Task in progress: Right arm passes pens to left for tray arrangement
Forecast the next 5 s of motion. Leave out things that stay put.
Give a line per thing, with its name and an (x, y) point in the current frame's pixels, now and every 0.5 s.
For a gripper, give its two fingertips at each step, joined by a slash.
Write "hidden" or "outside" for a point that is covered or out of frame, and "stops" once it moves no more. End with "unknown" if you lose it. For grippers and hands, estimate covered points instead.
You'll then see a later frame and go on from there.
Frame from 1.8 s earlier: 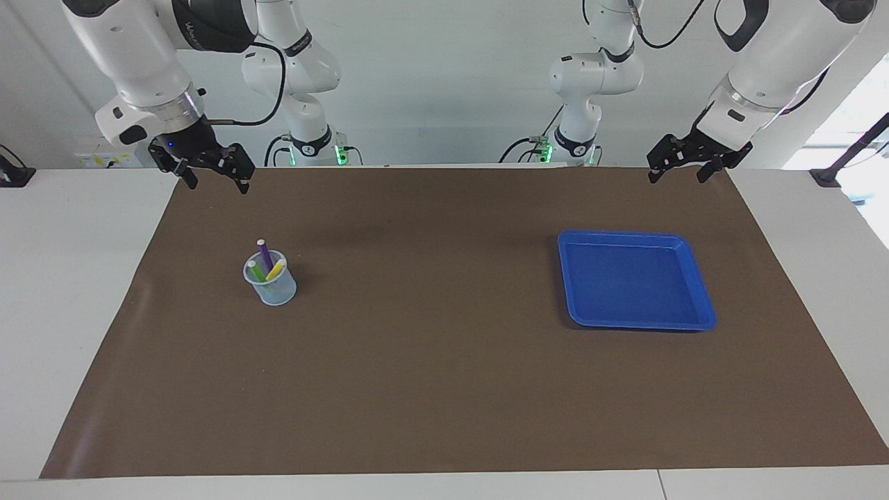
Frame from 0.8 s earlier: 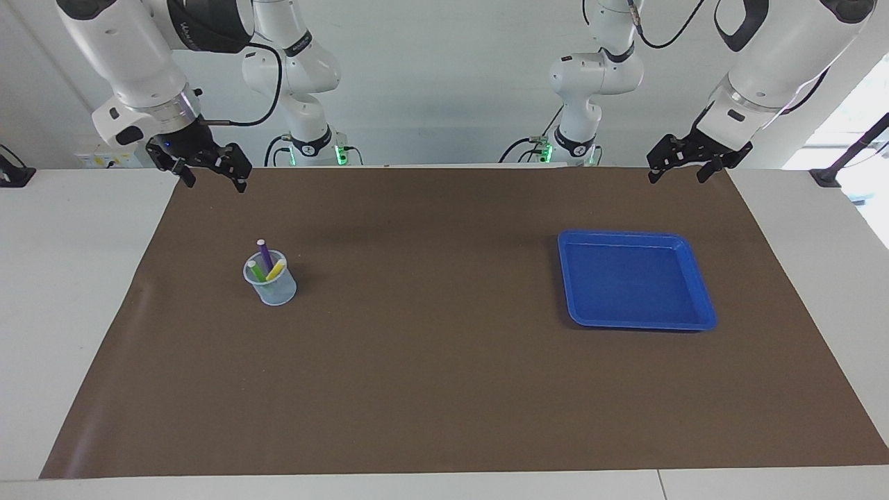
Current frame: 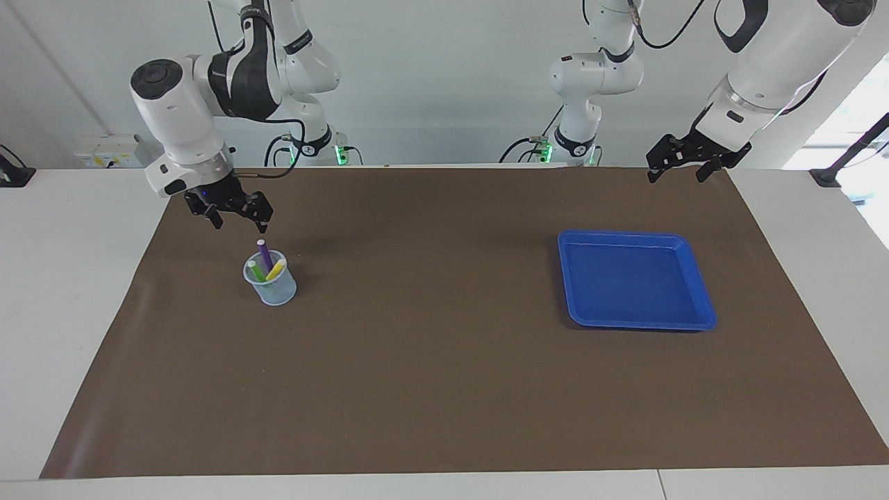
purple pen: (269, 268) (269, 268) (269, 268) (269, 268) (261, 244) (275, 217) (363, 194) (459, 172) (496, 158) (528, 157) (545, 156)
robot's left gripper: (655, 178)/(699, 177) (655, 178)/(700, 177) (655, 178)/(700, 176) (656, 178)/(700, 176) (655, 177)/(699, 176) (644, 174)/(685, 172) (622, 172)/(654, 171) (589, 167)/(599, 163) (592, 173)/(582, 158) (573, 180)/(559, 159) (563, 177)/(551, 157)
robot's right gripper: (221, 225)/(262, 230) (240, 246)/(275, 245) (249, 248)/(279, 245) (261, 248)/(268, 248) (251, 228)/(258, 227) (255, 193)/(262, 192) (329, 182)/(335, 180) (437, 151)/(441, 149) (483, 128)/(487, 127) (516, 135)/(520, 136) (523, 133)/(527, 134)

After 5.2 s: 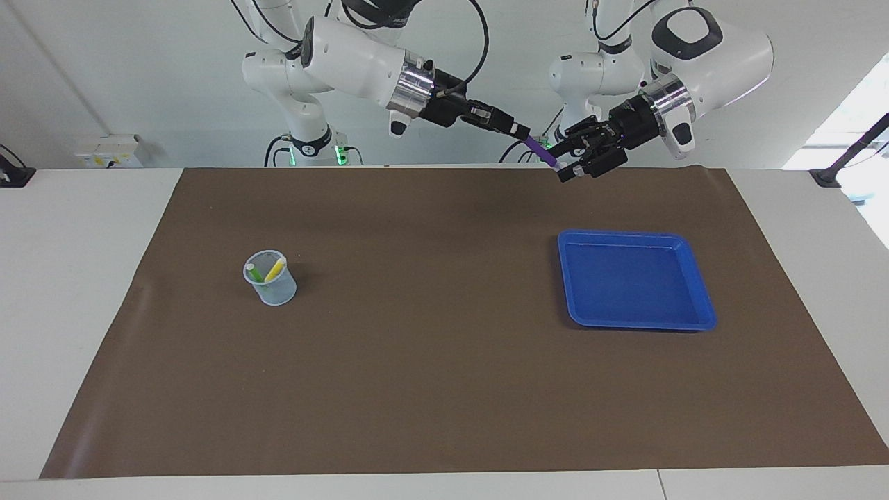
purple pen: (545, 156) (546, 154) (546, 154) (548, 155) (555, 171) (565, 198) (601, 243) (609, 268) stops
robot's left gripper: (561, 176)/(550, 157) (554, 171)/(546, 158) (549, 167)/(546, 163) (549, 168)/(547, 164) (564, 180)/(562, 176) (575, 217)/(577, 214) (601, 255)/(607, 253) (613, 283)/(620, 283) (612, 283)/(618, 283) (606, 284)/(616, 283) (597, 285)/(625, 282)
robot's right gripper: (523, 133)/(527, 134) (525, 132)/(529, 133) (524, 133)/(528, 134) (513, 141)/(525, 142) (451, 167)/(484, 167) (349, 203)/(389, 204) (236, 226)/(284, 226) (179, 217)/(230, 219) (172, 195)/(225, 198) (174, 191)/(227, 194) (188, 195)/(239, 199)

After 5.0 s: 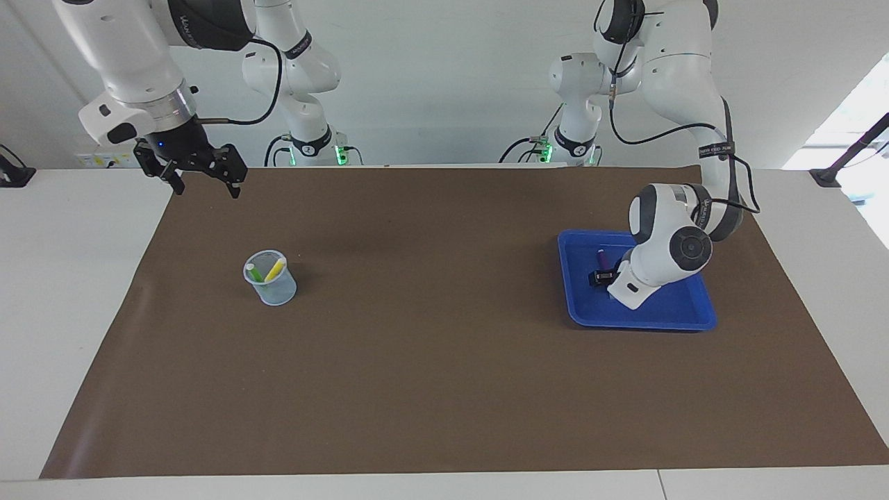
green pen: (265, 281) (265, 281) (265, 281) (265, 281) (265, 282) (263, 275) (261, 226) (337, 218) (412, 210) (488, 191) (513, 184)
robot's left gripper: (597, 285)/(625, 282) (597, 283)/(626, 280) (605, 248)/(640, 245) (608, 186)/(641, 181) (625, 167)/(642, 161) (622, 160)/(630, 155) (621, 167)/(619, 158) (610, 171)/(604, 156) (560, 182)/(546, 157) (530, 190)/(513, 165) (521, 197)/(508, 172)
robot's right gripper: (187, 193)/(238, 196) (208, 234)/(255, 236) (229, 266)/(269, 267) (232, 268)/(269, 270) (245, 271)/(257, 272) (246, 261)/(254, 262) (242, 212)/(250, 212) (315, 202)/(321, 203) (411, 188)/(414, 190) (470, 172)/(473, 175) (491, 166)/(494, 169)

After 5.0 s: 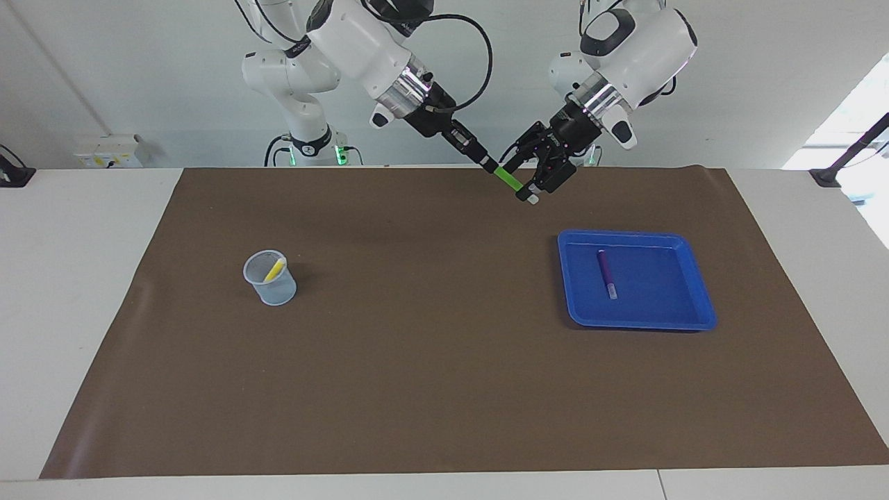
green pen: (514, 183) (515, 183) (515, 183) (515, 183) (525, 185) (565, 199) (606, 225) (632, 254) (642, 273) (648, 274) (655, 276)
robot's left gripper: (521, 197)/(508, 173) (517, 199)/(508, 180) (511, 193)/(508, 188) (513, 193)/(510, 188) (521, 196)/(518, 191) (562, 207)/(562, 203) (601, 232)/(606, 230) (634, 265)/(641, 264) (640, 279)/(647, 279) (634, 280)/(657, 278) (632, 280)/(663, 277)
robot's right gripper: (491, 166)/(494, 169) (491, 165)/(495, 168) (491, 166)/(494, 169) (492, 167)/(495, 169) (468, 171)/(487, 181) (377, 203)/(412, 209) (298, 222)/(341, 226) (264, 248)/(306, 252) (265, 259)/(301, 261) (259, 262)/(289, 264) (264, 263)/(282, 264)

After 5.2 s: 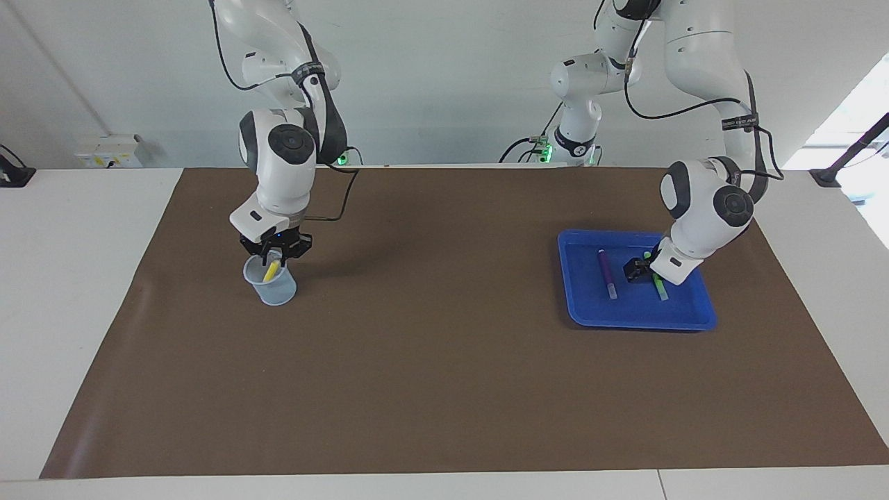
yellow pen: (269, 276) (267, 274) (256, 247) (317, 214) (397, 207) (471, 195) (529, 186) (547, 176) (547, 174) (547, 175) (565, 184)
robot's left gripper: (632, 281)/(663, 278) (635, 280)/(666, 277) (652, 252)/(688, 248) (631, 206)/(659, 198) (611, 196)/(619, 176) (579, 197)/(571, 170) (558, 183)/(542, 157) (555, 190)/(538, 166) (545, 186)/(541, 180) (544, 185)/(541, 180) (558, 190)/(554, 185)
robot's right gripper: (265, 263)/(281, 264) (266, 261)/(275, 262) (252, 237)/(260, 239) (300, 199)/(308, 199) (379, 189)/(382, 192) (467, 170)/(469, 174) (511, 166)/(513, 170) (524, 157)/(526, 161) (524, 157)/(526, 162) (523, 159)/(526, 163) (493, 165)/(507, 183)

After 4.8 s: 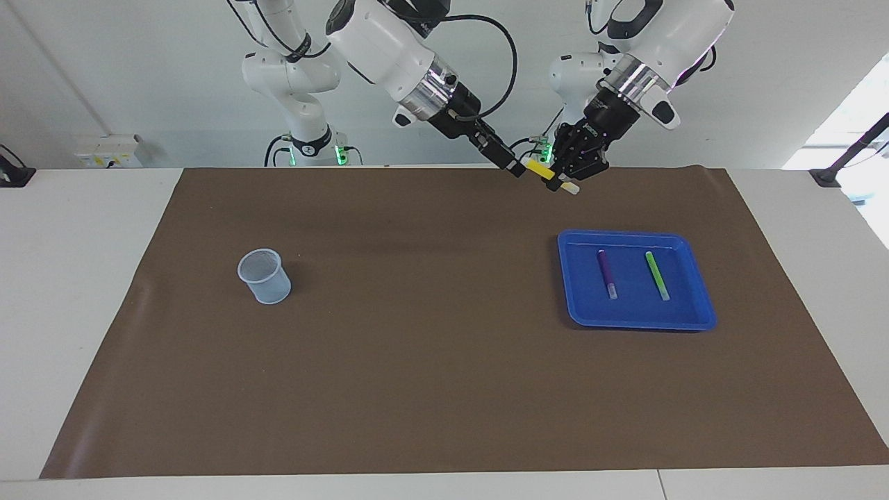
yellow pen: (550, 176) (590, 196) (619, 225) (636, 256) (639, 270) stops
robot's left gripper: (551, 188)/(548, 183) (592, 203)/(589, 198) (613, 233)/(616, 230) (636, 264)/(642, 262) (636, 278)/(642, 277) (632, 281)/(648, 278) (631, 281)/(652, 277) (634, 272)/(668, 267) (662, 229)/(702, 223) (656, 185)/(699, 178) (647, 169)/(690, 164)
robot's right gripper: (512, 160)/(521, 171) (439, 183)/(462, 201) (341, 219)/(380, 225) (240, 237)/(286, 240) (198, 210)/(246, 215) (197, 187)/(247, 192) stops

